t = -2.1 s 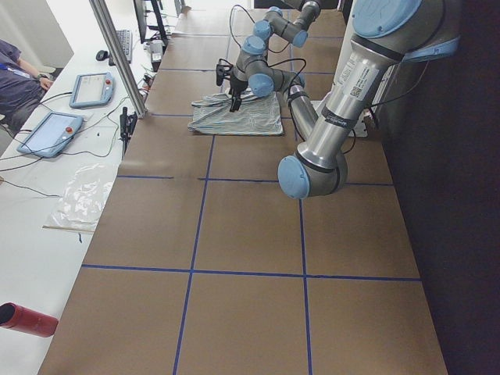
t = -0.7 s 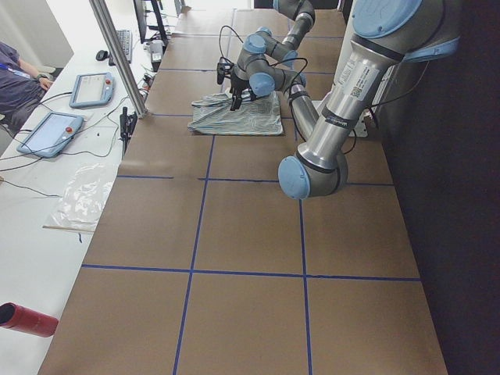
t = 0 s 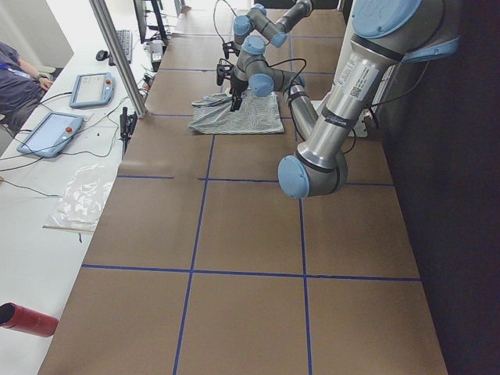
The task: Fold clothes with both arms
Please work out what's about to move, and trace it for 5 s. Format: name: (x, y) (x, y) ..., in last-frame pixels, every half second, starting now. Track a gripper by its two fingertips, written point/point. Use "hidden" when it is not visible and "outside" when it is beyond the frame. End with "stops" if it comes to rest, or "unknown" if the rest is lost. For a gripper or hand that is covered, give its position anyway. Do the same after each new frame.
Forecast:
robot's left gripper: (232, 111)/(231, 95) (232, 110)/(232, 94) (232, 110)/(232, 94) (232, 110)/(231, 94) (232, 110)/(232, 94) (232, 110)/(232, 94) (233, 109)/(232, 93) (233, 107)/(233, 90) (235, 104)/(233, 87) (235, 100)/(234, 83) (236, 99)/(235, 82)
robot's right gripper: (245, 75)/(242, 62) (232, 79)/(229, 67) (216, 95)/(213, 82) (218, 102)/(215, 90) (220, 105)/(217, 92) (221, 104)/(217, 92) (210, 82)/(206, 69) (201, 69)/(197, 57) (206, 90)/(202, 78) (204, 102)/(200, 90) (200, 96)/(196, 84)

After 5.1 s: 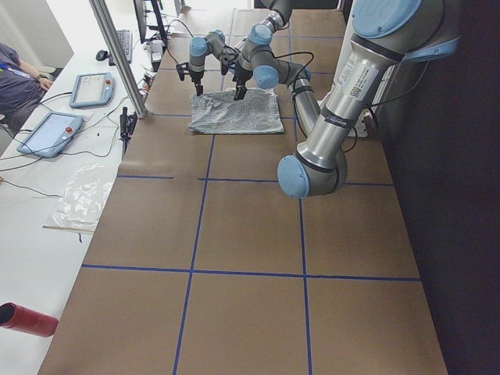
robot's left gripper: (236, 100)/(235, 82) (239, 102)/(237, 85) (268, 115)/(261, 100) (279, 129)/(271, 118) (277, 134)/(268, 124) (282, 133)/(274, 123) (285, 133)/(278, 123) stops
robot's right gripper: (200, 95)/(195, 83) (201, 91)/(197, 79) (220, 78)/(218, 68) (238, 68)/(237, 59) (240, 67)/(240, 58) stops

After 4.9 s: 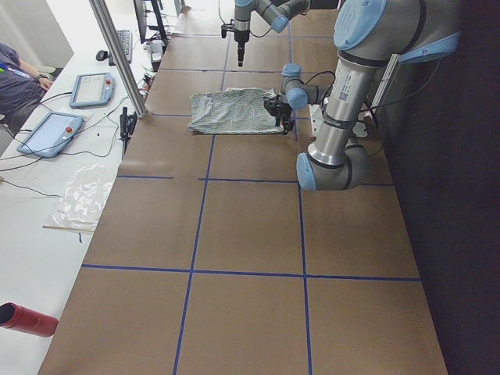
robot's left gripper: (285, 134)/(278, 126) (284, 134)/(278, 127) (281, 131)/(281, 131) (279, 125)/(278, 125) (277, 123)/(277, 123) stops
robot's right gripper: (241, 67)/(242, 58) (241, 67)/(242, 58) (241, 67)/(242, 58) (245, 70)/(247, 62) (261, 84)/(267, 76) (267, 97)/(278, 89) (262, 106)/(274, 100) (263, 107)/(276, 100) (266, 104)/(279, 97) stops

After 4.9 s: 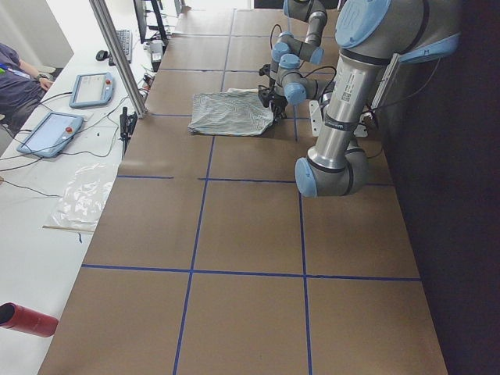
striped shirt: (234, 112) (234, 112) (234, 112) (235, 113) (236, 113) (242, 114) (251, 114) (247, 116) (240, 116) (234, 115) (233, 113)
robot's left gripper: (275, 123)/(275, 123) (275, 123)/(275, 123) (275, 123)/(275, 123) (275, 123)/(275, 123) (276, 123)/(275, 123) (288, 119)/(288, 119) (297, 115)/(297, 114) (282, 116)/(282, 116) (268, 113)/(267, 113) (229, 121)/(227, 118) (216, 134)/(210, 120)
robot's right gripper: (269, 106)/(281, 99) (268, 106)/(280, 99) (271, 105)/(277, 102) (273, 104)/(274, 104) (274, 103)/(275, 102) (283, 100)/(284, 99) (285, 96)/(286, 95) (277, 95)/(278, 95) (263, 93)/(264, 92) (227, 95)/(229, 94) (203, 92)/(213, 87)

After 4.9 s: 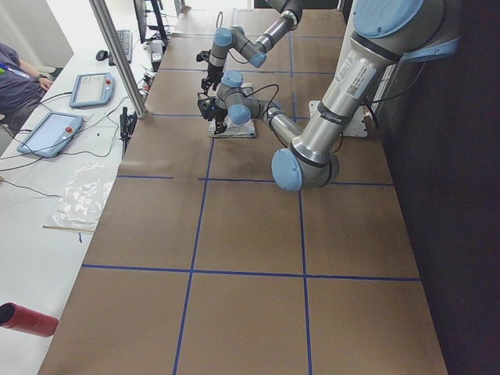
robot's left gripper: (216, 133)/(211, 122) (213, 134)/(208, 118) (200, 150)/(199, 132) (180, 188)/(187, 169) (169, 230)/(185, 210) (181, 267)/(198, 243) (186, 284)/(202, 258) (202, 269)/(216, 243) (213, 278)/(225, 252) stops
robot's right gripper: (206, 94)/(214, 90) (196, 82)/(206, 75) (199, 55)/(204, 46) (215, 29)/(216, 21) (234, 11)/(233, 5) (245, 5)/outside (246, 5)/outside (248, 6)/(248, 1) (249, 6)/(249, 1) (252, 4)/outside (252, 1)/outside

